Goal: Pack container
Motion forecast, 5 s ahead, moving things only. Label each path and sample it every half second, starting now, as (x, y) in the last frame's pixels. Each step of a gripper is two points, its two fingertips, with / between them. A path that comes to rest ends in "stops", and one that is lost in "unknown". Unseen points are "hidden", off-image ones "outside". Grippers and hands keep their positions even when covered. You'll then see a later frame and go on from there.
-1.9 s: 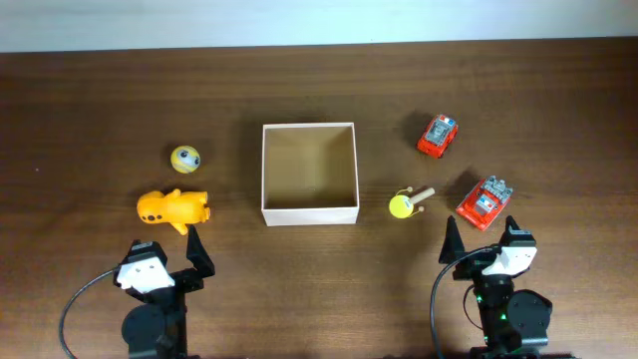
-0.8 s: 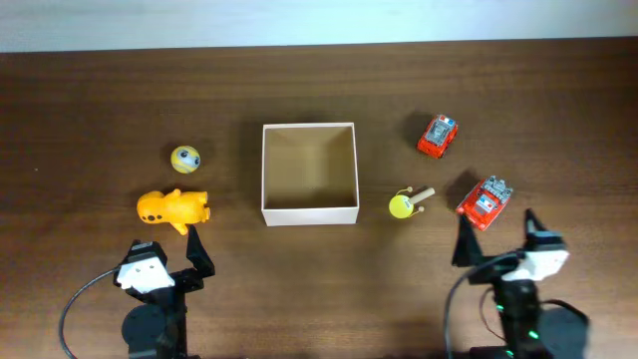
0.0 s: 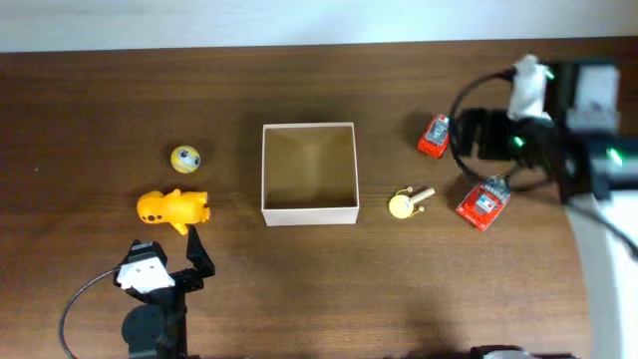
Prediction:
robot's right gripper: (451, 125)/(505, 127) (459, 143)/(507, 166) (483, 154)/(521, 193) (489, 179)/(523, 218) (459, 165)/(494, 202) (463, 179)/(500, 213) (470, 179)/(513, 204) (461, 197)/(499, 224) (459, 188)/(494, 216) (463, 195)/(488, 215) (465, 196)/(487, 213)

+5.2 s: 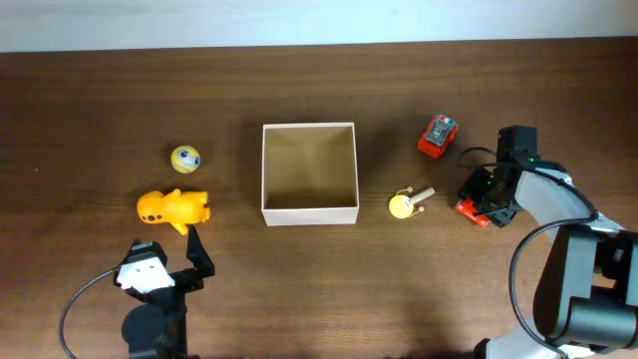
red toy truck: (483, 200) (494, 170) (493, 107) (418, 118) (343, 128) (326, 141) (323, 154) (327, 153) (327, 156) stops
robot's right gripper: (465, 196)/(487, 213) (475, 164)/(500, 177) (470, 101)/(499, 111) (359, 95)/(389, 94) (315, 131)/(343, 132) (305, 152)/(333, 154) (305, 159)/(332, 161) (313, 159)/(340, 160) (312, 157)/(346, 157) (305, 152)/(338, 153) (298, 133)/(314, 132)

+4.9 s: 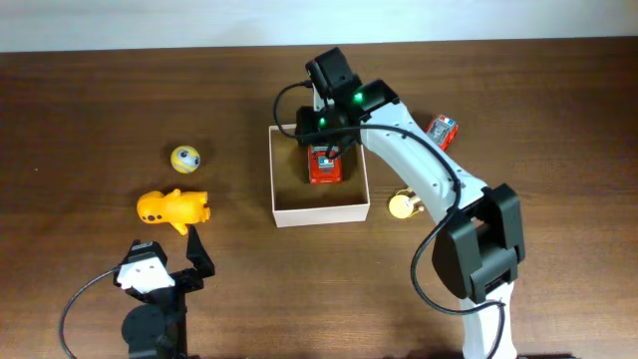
white open cardboard box: (319, 175) (319, 175) (319, 175) (320, 169) (321, 162) (324, 158) (328, 157) (333, 156) (346, 156) (346, 156) (330, 157)
red toy truck: (325, 160) (325, 160) (328, 159) (333, 157) (339, 154) (345, 149) (351, 148) (358, 146) (375, 151) (375, 151) (360, 148)
robot's right gripper: (297, 134)/(317, 134) (292, 157)/(307, 156) (287, 182)/(301, 180) (287, 177)/(301, 175) (303, 163)/(317, 162) (307, 145)/(318, 144) (319, 133)/(330, 132) (328, 130)/(339, 128) (347, 128)/(359, 127) (322, 135)/(336, 132) (296, 163)/(309, 159)

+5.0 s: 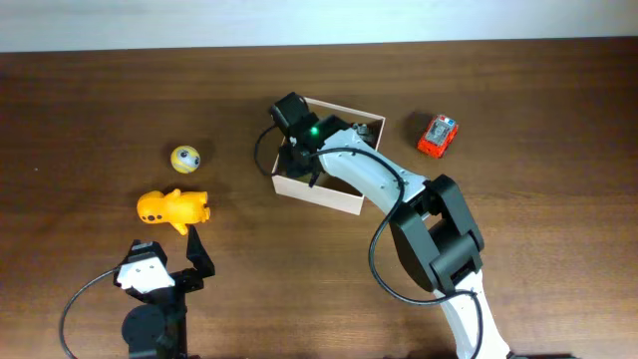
robot's right gripper: (296, 163)/(309, 159) (309, 185)/(322, 180) (315, 193)/(327, 187) (318, 196)/(330, 189) (315, 193)/(329, 185) (313, 182)/(326, 174) (303, 133)/(319, 124) (335, 75)/(384, 66) (422, 84)/(465, 102) (412, 114)/(446, 136) (415, 114)/(451, 136)

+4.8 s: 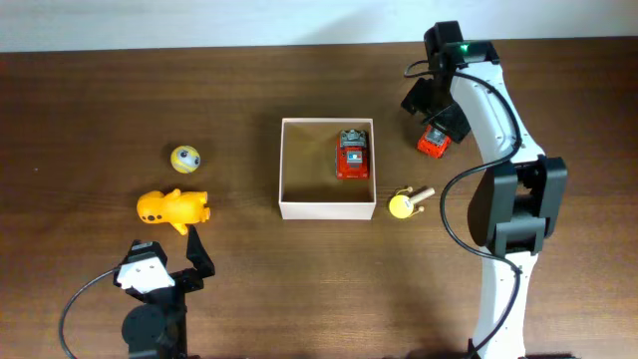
robot's right gripper: (415, 113)/(450, 136) (413, 121)/(449, 141) (416, 121)/(453, 137) (418, 133)/(453, 148) (420, 134)/(449, 145) (422, 134)/(446, 142) (424, 135)/(444, 140) (422, 135)/(443, 139) (416, 120)/(437, 123) (418, 109)/(440, 110) (420, 121)/(446, 121)

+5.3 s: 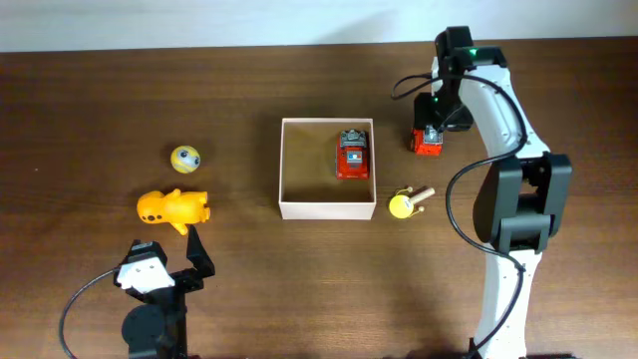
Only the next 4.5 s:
small red toy car: (428, 135) (428, 135) (428, 135) (427, 134) (427, 134) (429, 111) (398, 97) (327, 109) (307, 132) (309, 141)
robot's right gripper: (418, 127)/(444, 128) (418, 130)/(439, 130) (415, 135)/(439, 136) (417, 135)/(435, 136) (418, 136)/(435, 137) (422, 114)/(440, 115) (391, 81)/(411, 80) (313, 109)/(332, 104) (302, 139)/(322, 136) (299, 147)/(318, 148)

